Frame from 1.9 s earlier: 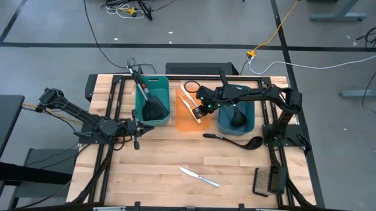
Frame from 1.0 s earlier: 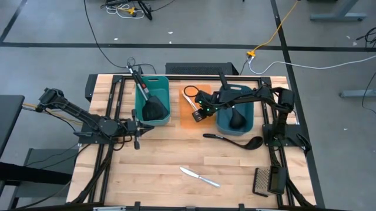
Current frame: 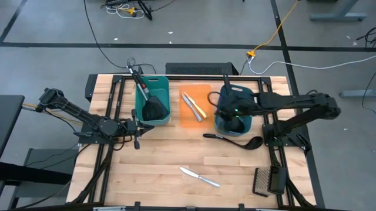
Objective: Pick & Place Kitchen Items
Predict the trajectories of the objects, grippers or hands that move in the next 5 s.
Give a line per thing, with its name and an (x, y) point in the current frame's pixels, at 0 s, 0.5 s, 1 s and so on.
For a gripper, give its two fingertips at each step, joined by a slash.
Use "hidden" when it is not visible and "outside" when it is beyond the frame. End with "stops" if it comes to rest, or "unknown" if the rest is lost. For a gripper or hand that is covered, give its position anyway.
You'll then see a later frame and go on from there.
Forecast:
blue plastic bin: (234, 110) (234, 110) (234, 110) (238, 109) (241, 107) stops
black serving spoon with steel neck: (231, 106) (232, 106) (232, 106) (236, 105) (240, 105) stops
robot's right gripper: (214, 113)/(215, 113) (231, 134)/(233, 127) (234, 135)/(236, 128) (239, 134)/(240, 130) (240, 133)/(241, 130) (242, 135)/(243, 128) (237, 131)/(239, 125) (224, 133)/(225, 128) (219, 146)/(219, 144) (216, 145)/(218, 136) (214, 140)/(215, 133)

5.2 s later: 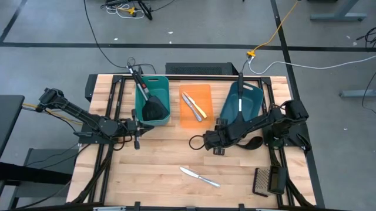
black ladle: (236, 142) (236, 143) (236, 143) (236, 144) (232, 144) (228, 145) (230, 140) (236, 131) (241, 120) (239, 103) (234, 94)
robot's right gripper: (214, 140)/(215, 132) (215, 142)/(216, 134) (215, 143)/(216, 135) (215, 144)/(215, 141) (209, 149)/(209, 146) (206, 151)/(206, 147) (213, 131)/(214, 127) (236, 119)/(236, 115) (240, 118)/(240, 114) (237, 88)/(240, 85) (229, 78)/(232, 76)

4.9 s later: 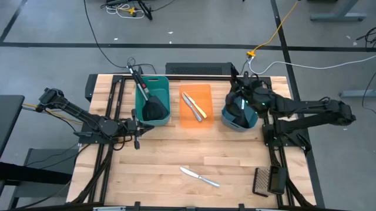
blue plastic bin: (244, 105) (248, 107) (251, 107) (253, 107) (250, 109) stops
black ladle: (234, 93) (237, 98) (238, 100) (240, 102) (239, 106) (239, 106) (238, 108) stops
robot's right gripper: (230, 78)/(233, 77) (231, 82)/(234, 81) (233, 83)/(236, 82) (238, 84)/(241, 83) (237, 88)/(240, 87) (230, 89)/(233, 87) (226, 92)/(232, 88) (221, 98)/(225, 91) (233, 125)/(235, 116) (241, 133)/(242, 124) (244, 133)/(245, 128)

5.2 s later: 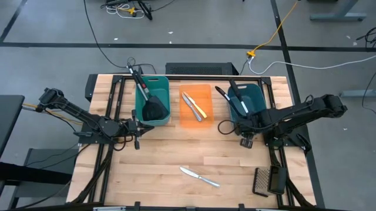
robot's left gripper: (154, 127)/(155, 128) (154, 127)/(155, 128) (154, 127)/(155, 128) (154, 127)/(155, 128) (154, 127)/(155, 128) (155, 128)/(155, 128) (155, 130)/(155, 130) (156, 138)/(156, 138) (160, 144)/(160, 144) (167, 156)/(167, 156) (172, 159)/(172, 159)
robot's right gripper: (243, 133)/(244, 131) (240, 133)/(240, 132) (241, 133)/(241, 133) (241, 133)/(241, 132) (236, 132)/(237, 126) (220, 139)/(221, 132) (209, 168)/(210, 164) (215, 161)/(215, 160) (232, 142)/(232, 141) (221, 157)/(220, 157) (210, 180)/(211, 171)

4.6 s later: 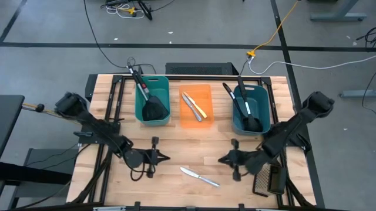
silver table knife: (200, 177) (200, 177) (200, 177) (200, 177) (200, 178) (200, 178) (200, 178) (198, 175) (196, 171) (196, 168) (196, 167)
robot's left gripper: (170, 158)/(170, 158) (172, 159)/(172, 160) (172, 159)/(172, 160) (173, 161)/(173, 161) (177, 171)/(177, 171) (180, 174)/(180, 174) (180, 172)/(180, 172) (181, 170)/(181, 171) (180, 170)/(180, 170) (179, 165)/(179, 165) (178, 163)/(178, 163)
robot's right gripper: (218, 161)/(218, 160) (209, 183)/(209, 173) (211, 186)/(212, 178) (215, 182)/(216, 174) (215, 181)/(215, 174) (214, 181)/(215, 174) (213, 180)/(214, 173) (209, 174)/(210, 167) (205, 169)/(207, 164) stops

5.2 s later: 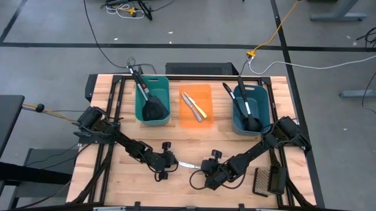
robot's right gripper: (204, 170)/(206, 165) (212, 176)/(213, 171) (216, 178)/(217, 173) (215, 174)/(215, 171) (214, 173)/(215, 171) (214, 172)/(215, 169) (215, 171)/(215, 168) (214, 169)/(215, 166) (214, 169)/(214, 166) (213, 167)/(213, 167) (208, 168)/(209, 163)

